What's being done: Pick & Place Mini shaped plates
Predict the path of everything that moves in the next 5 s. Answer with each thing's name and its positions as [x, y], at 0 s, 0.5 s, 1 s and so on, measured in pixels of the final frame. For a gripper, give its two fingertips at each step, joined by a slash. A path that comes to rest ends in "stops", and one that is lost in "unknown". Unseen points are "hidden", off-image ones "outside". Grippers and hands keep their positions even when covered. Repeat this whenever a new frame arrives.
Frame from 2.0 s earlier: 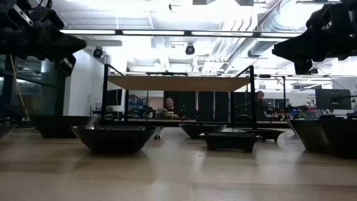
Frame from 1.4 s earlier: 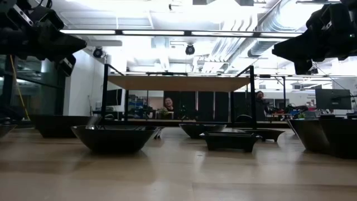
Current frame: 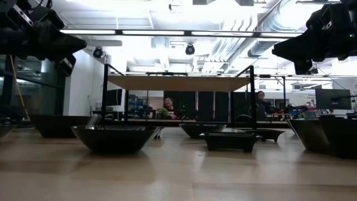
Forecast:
robot's right gripper: [273, 48]/[272, 52] [273, 48]/[272, 52] [273, 48]/[272, 52] [273, 45]/[271, 49] [279, 31]/[278, 35] [295, 44]/[298, 47] [298, 45]/[297, 48] [297, 65]/[294, 67] [300, 76]/[301, 77] [321, 93]/[326, 94] [326, 112]/[333, 112]

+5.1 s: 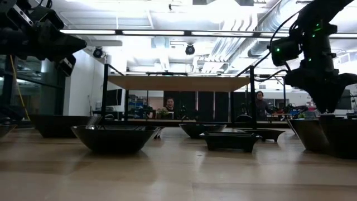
small black square dish: [311, 129] [312, 129] [312, 129] [312, 129] [315, 125] [311, 105] [288, 70] [257, 53] [230, 62] [218, 68] [216, 73]
robot's right gripper: [324, 113]/[332, 113] [321, 124]/[331, 123] [322, 127]/[330, 127] [325, 127]/[327, 127] [324, 124]/[324, 124] [321, 106]/[321, 106] [295, 60]/[295, 60] [259, 48]/[259, 48] [230, 58]/[231, 58] [225, 68]/[226, 68] [225, 72]/[225, 72]

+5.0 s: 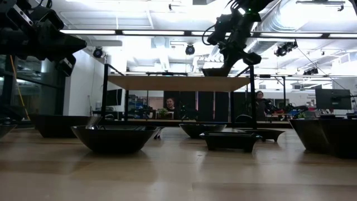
robot's right gripper: [225, 72]/[225, 72] [225, 72]/[227, 73] [236, 64]/[239, 66] [269, 53]/[273, 54] [304, 68]/[309, 70] [331, 98]/[336, 100] [331, 118]/[335, 120] [335, 127]/[335, 128] [333, 128]/[332, 130] [333, 130]/[333, 132] [333, 132]/[333, 132]

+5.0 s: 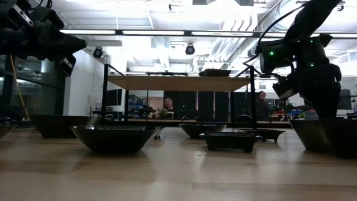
shallow black oval dish: [319, 128] [322, 124] [324, 102] [311, 64] [280, 33] [226, 29] [187, 40] [172, 60] [172, 68] [173, 72] [175, 75]
robot's right gripper: [333, 132]/[333, 132] [333, 125]/[333, 125] [331, 100]/[331, 100] [322, 66]/[322, 66] [286, 38]/[286, 39] [231, 32]/[231, 32] [194, 43]/[194, 43] [184, 61]/[184, 61] [182, 71]/[182, 71] [184, 73]/[184, 73] [188, 74]/[188, 74]

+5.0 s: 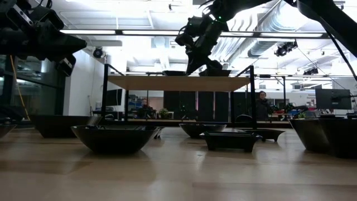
robot's right gripper: [188, 74]/[188, 74] [189, 75]/[189, 75] [189, 75]/[189, 75] [189, 75]/[189, 75] [188, 74]/[191, 77] [186, 62]/[191, 66] [220, 40]/[223, 44] [284, 44]/[286, 48] [329, 63]/[332, 69] [346, 49]/[340, 60] [341, 38]/[342, 51]

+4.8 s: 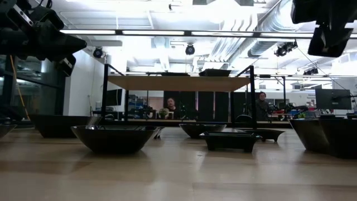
deep black angular dish: hidden hidden hidden hidden hidden hidden hidden [356, 64] [312, 32] [258, 20] [227, 34]
robot's right gripper: [335, 30]/[330, 44] outside outside outside outside outside outside outside [314, 17]/[314, 17] [257, 9]/[257, 9] [230, 30]/[230, 30]

